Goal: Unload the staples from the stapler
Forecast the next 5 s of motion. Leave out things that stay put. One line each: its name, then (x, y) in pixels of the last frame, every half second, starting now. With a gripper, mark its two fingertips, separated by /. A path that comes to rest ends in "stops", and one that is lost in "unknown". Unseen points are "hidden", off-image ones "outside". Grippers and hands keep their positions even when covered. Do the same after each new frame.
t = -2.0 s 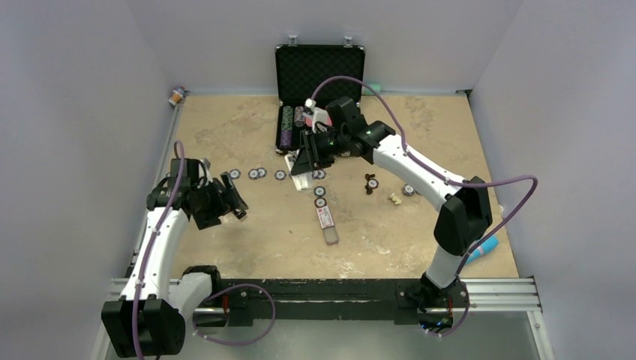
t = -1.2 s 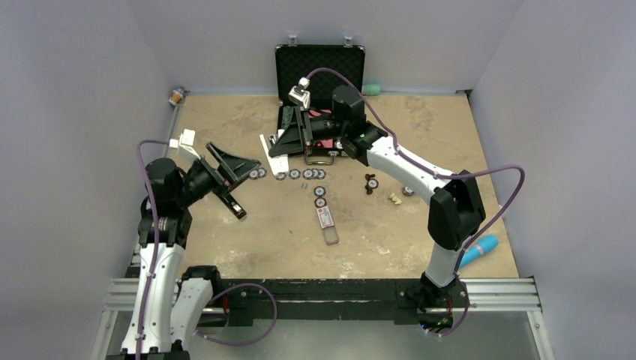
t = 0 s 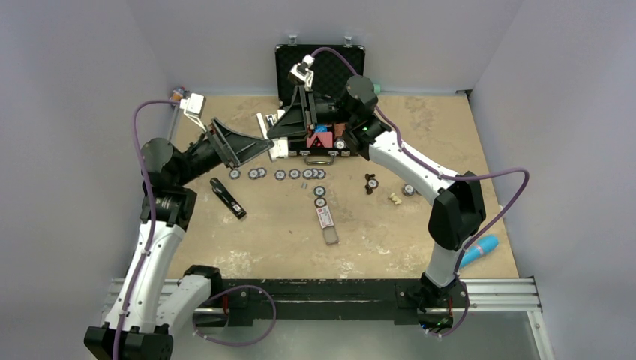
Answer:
white stapler: (273, 136) (273, 134) (271, 138) (271, 153) (271, 174) (277, 193) (285, 198) (288, 197) (289, 194) (286, 183) (284, 171)
robot's left gripper: (269, 143)/(272, 142) (276, 141)/(277, 140) (273, 144)/(275, 144) (270, 153)/(272, 152) (270, 177)/(273, 174) (276, 203)/(280, 198) (282, 204)/(286, 199) (285, 202)/(289, 197) (282, 204)/(287, 199) (281, 188)/(286, 183) (278, 177)/(283, 172)
robot's right gripper: (268, 135)/(267, 138) (269, 134)/(268, 136) (271, 133)/(269, 136) (281, 129)/(280, 134) (297, 135)/(302, 139) (304, 154)/(310, 155) (296, 167)/(300, 167) (289, 181)/(292, 181) (304, 199)/(306, 198) (312, 198)/(314, 197) (312, 192)/(314, 192)

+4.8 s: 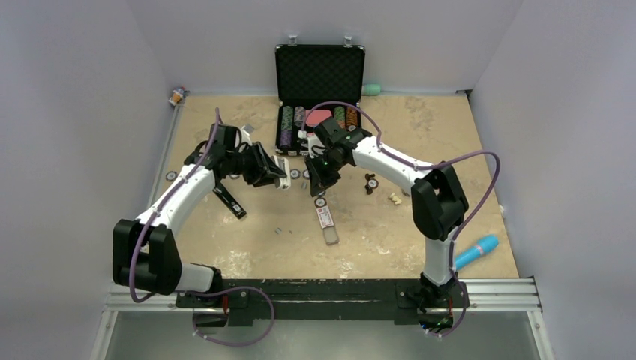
white stapler: (283, 174) (284, 166) (289, 145) (287, 140) (285, 135) (284, 131) (286, 132) (288, 133) (288, 133) (285, 132) (273, 146)
robot's left gripper: (279, 180)/(285, 175) (282, 174)/(287, 169) (288, 154)/(291, 151) (287, 140)/(287, 140) (287, 139)/(285, 139) (287, 139)/(285, 140) (290, 140)/(288, 141) (291, 139)/(290, 140) (291, 139)/(290, 140) (269, 164)/(280, 166) (218, 209)/(246, 199)
robot's right gripper: (312, 195)/(313, 194) (305, 186)/(318, 179) (310, 155)/(323, 147) (312, 141)/(317, 128) (301, 127)/(304, 118) (283, 121)/(285, 110) (277, 122)/(279, 114) (271, 125)/(273, 119) (271, 124)/(272, 122) (270, 123)/(272, 121) (258, 133)/(265, 132)

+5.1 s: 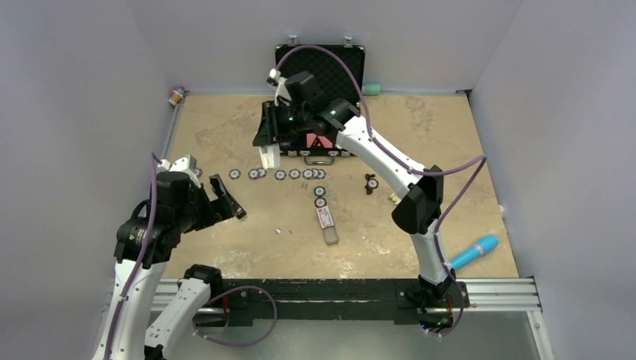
white stapler: (269, 150) (270, 176) (269, 188) (267, 192) (266, 196) stops
robot's left gripper: (208, 215)/(238, 205) (189, 222)/(220, 209) stops
robot's right gripper: (256, 143)/(263, 142) (264, 177)/(272, 175) (259, 190)/(267, 188) (260, 191)/(268, 188) (259, 193)/(267, 191) (255, 194)/(266, 191) (242, 186)/(262, 180) (240, 152)/(267, 142) (285, 157)/(311, 148) (290, 181)/(312, 166) (285, 200)/(305, 184)

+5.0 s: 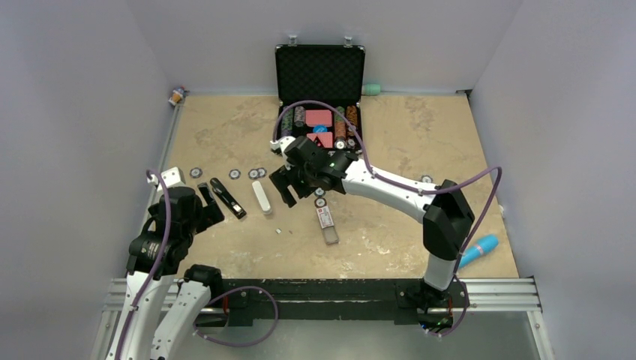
robot's right gripper: (285, 200)/(305, 183) (276, 223)/(293, 206) (270, 232)/(285, 217) (271, 235)/(284, 222) (273, 237)/(283, 226) (273, 234)/(282, 225) (275, 233)/(281, 227) (277, 231)/(281, 227) (279, 232)/(282, 229) (279, 227)/(282, 223) (305, 205)/(308, 202)

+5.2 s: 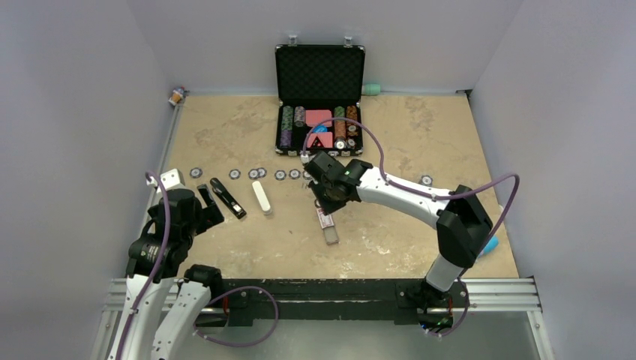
robot's right gripper: (325, 212)/(329, 210) (328, 226)/(332, 224) (326, 227)/(329, 226) (327, 233)/(331, 231) (328, 235)/(331, 233) (327, 231)/(331, 229) (327, 231)/(333, 229) (322, 226)/(331, 223) (304, 201)/(319, 195) (293, 184)/(307, 179) (297, 180)/(313, 176)

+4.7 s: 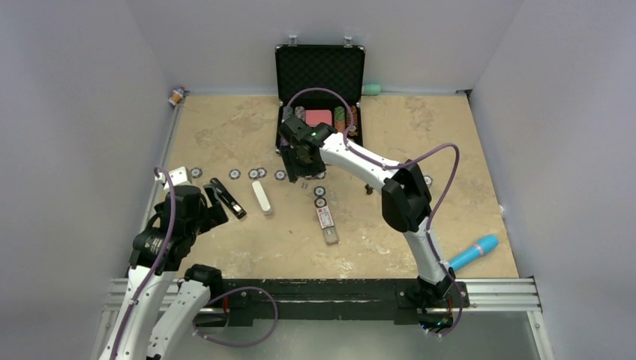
robot's right gripper: (295, 180)/(313, 175) (295, 183)/(310, 179) (295, 188)/(308, 186) (298, 187)/(308, 186) (300, 185)/(305, 185) (301, 186)/(305, 185) (303, 184)/(306, 184) (304, 181)/(307, 180) (316, 185)/(319, 184) (326, 201)/(329, 200) (326, 228)/(329, 227)

